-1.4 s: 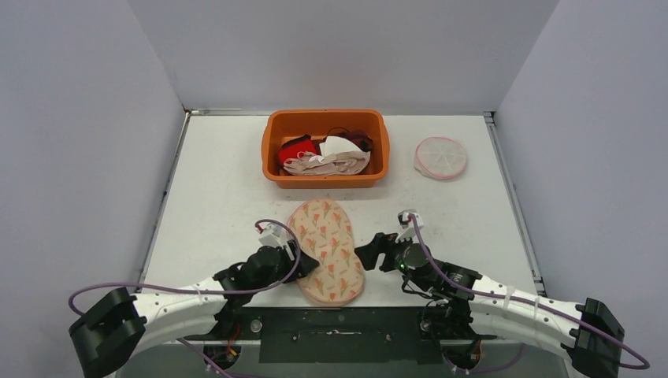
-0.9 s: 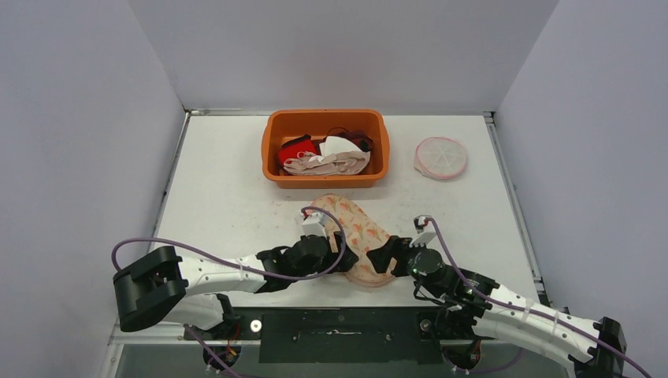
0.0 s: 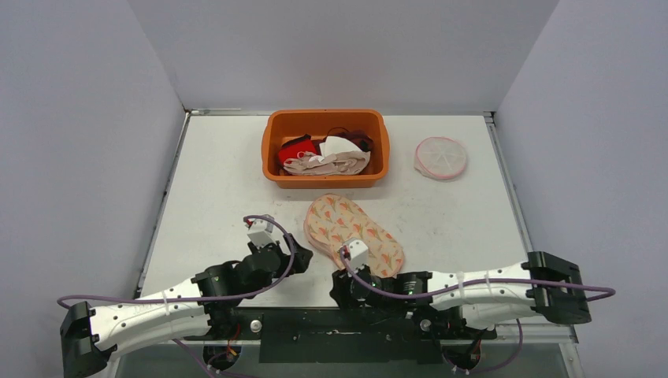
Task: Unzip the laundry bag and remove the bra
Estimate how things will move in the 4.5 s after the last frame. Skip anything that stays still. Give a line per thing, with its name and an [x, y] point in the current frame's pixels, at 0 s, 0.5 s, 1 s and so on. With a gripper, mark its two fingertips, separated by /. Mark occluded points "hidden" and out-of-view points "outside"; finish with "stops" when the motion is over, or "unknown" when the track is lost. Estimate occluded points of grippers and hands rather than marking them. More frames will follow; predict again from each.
robot's left gripper: [288, 254]/[310, 252] [286, 252]/[309, 249] [302, 238]/[322, 234] [333, 216]/[342, 215] [335, 233]/[337, 233] [333, 244]/[335, 244] [331, 248]/[332, 248] [319, 229]/[326, 229] [304, 237]/[312, 236] [290, 241]/[302, 238]
robot's right gripper: [332, 292]/[345, 283] [361, 276]/[376, 272] [364, 263]/[387, 257] [361, 234]/[382, 230] [352, 236]/[363, 233] [352, 260]/[361, 256] [349, 260]/[366, 251] [357, 229]/[381, 223] [371, 230]/[391, 230] [366, 223]/[392, 219]

